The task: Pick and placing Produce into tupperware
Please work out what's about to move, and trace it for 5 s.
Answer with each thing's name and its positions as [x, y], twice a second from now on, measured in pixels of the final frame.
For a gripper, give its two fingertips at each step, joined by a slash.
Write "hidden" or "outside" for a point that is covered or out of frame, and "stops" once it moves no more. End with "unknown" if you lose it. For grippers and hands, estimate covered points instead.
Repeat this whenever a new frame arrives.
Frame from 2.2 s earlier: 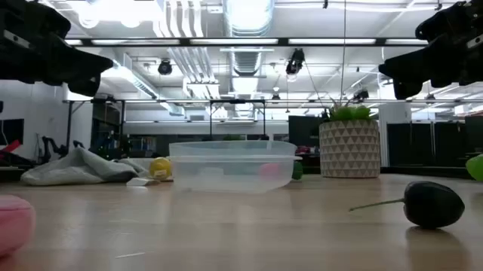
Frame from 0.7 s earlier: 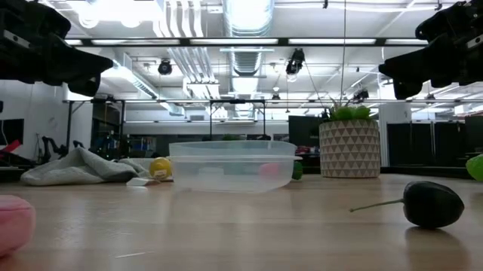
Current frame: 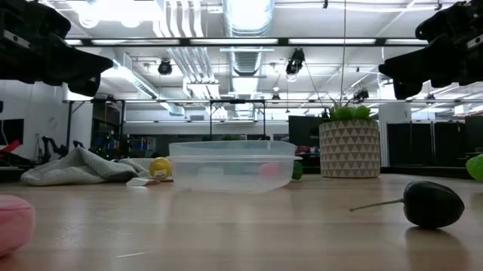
robot's left gripper: [108, 69]/[108, 69] [108, 69]/[108, 69] [108, 69]/[108, 69] [109, 66]/[109, 66] [111, 62]/[111, 62] [113, 63]/[113, 63] [114, 62]/[114, 62] [116, 66]/[116, 66] [116, 66]/[116, 66] [117, 71]/[117, 71] [118, 80]/[118, 80]
robot's right gripper: [384, 65]/[380, 68] [384, 64]/[380, 67] [384, 64]/[380, 68] [384, 64]/[380, 67] [391, 15]/[384, 23] [390, 13]/[382, 31] outside [462, 8]/[446, 26] outside outside outside

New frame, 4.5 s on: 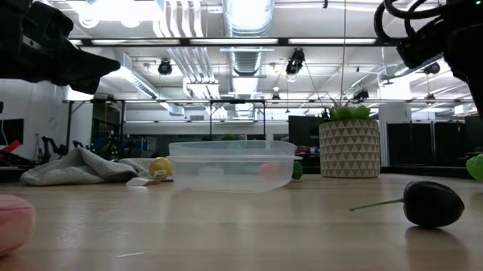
green plush vegetable toy: [481, 167] [481, 167] [481, 167] [481, 167] [481, 167] [481, 165] [481, 162] [480, 156] [463, 131] [387, 78] [279, 81]
robot's right gripper: outside outside outside outside outside outside outside outside outside/[481, 153] [366, 87]/[367, 93] [262, 97]/[265, 101]

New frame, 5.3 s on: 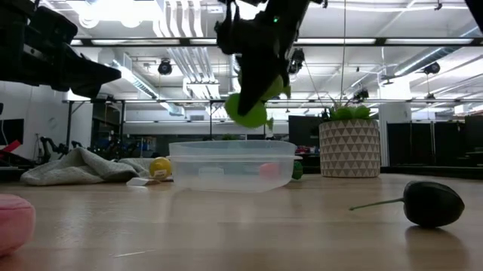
green plush vegetable toy: [254, 99] [251, 123] [251, 136] [242, 169] [233, 171] stops
robot's right gripper: [241, 117]/[245, 119] [238, 140]/[241, 141] [238, 151]/[241, 152] [236, 148]/[242, 151] [237, 83]/[242, 87] [256, 42]/[263, 52] [258, 93]/[269, 97] [262, 103]/[272, 109] [268, 111]/[281, 118] [269, 113]/[282, 120] [270, 137]/[283, 141]

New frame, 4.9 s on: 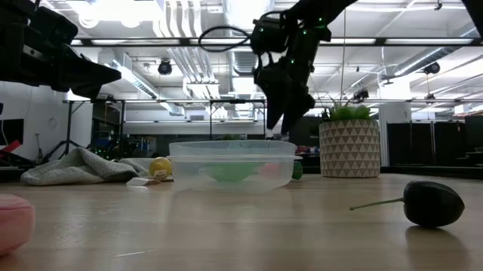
red plush produce with green leaves: [279, 170] [279, 170] [279, 170] [279, 170] [279, 170] [279, 170] [279, 170] [281, 170] [281, 170] [284, 157] [273, 145]
robot's right gripper: [270, 131]/[282, 135] [271, 156]/[283, 159] [270, 166]/[282, 169] [268, 166]/[280, 168] [269, 170]/[281, 172] [270, 178]/[282, 180] [270, 179]/[282, 180] [274, 179]/[280, 180] [275, 179]/[280, 179] [277, 165]/[282, 167] [268, 126]/[273, 130]

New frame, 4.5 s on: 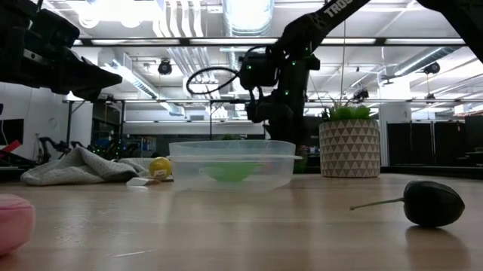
green plush vegetable toy: [232, 171] [232, 171] [232, 171] [232, 171] [232, 171] [232, 171] [217, 170] [224, 172] [222, 172] stops
red plush produce with green leaves: [284, 157] [273, 145] [262, 134] [254, 126] [253, 133] [253, 140] [257, 169] stops
robot's left gripper: [118, 84]/[118, 84] [118, 84]/[118, 84] [118, 84]/[118, 84] [118, 84]/[118, 84] [118, 85]/[118, 85] [118, 85]/[118, 85] [118, 85]/[118, 85] [118, 85]/[118, 85] [119, 83]/[119, 83] [120, 80]/[120, 80] [122, 70]/[122, 70]
robot's right gripper: [277, 165]/[282, 167] [268, 126]/[273, 130] [253, 114]/[258, 120] [245, 140]/[251, 144] [245, 147]/[251, 151] [245, 147]/[252, 152] [245, 146]/[252, 152] [217, 117]/[222, 125] [239, 42]/[240, 54] outside outside

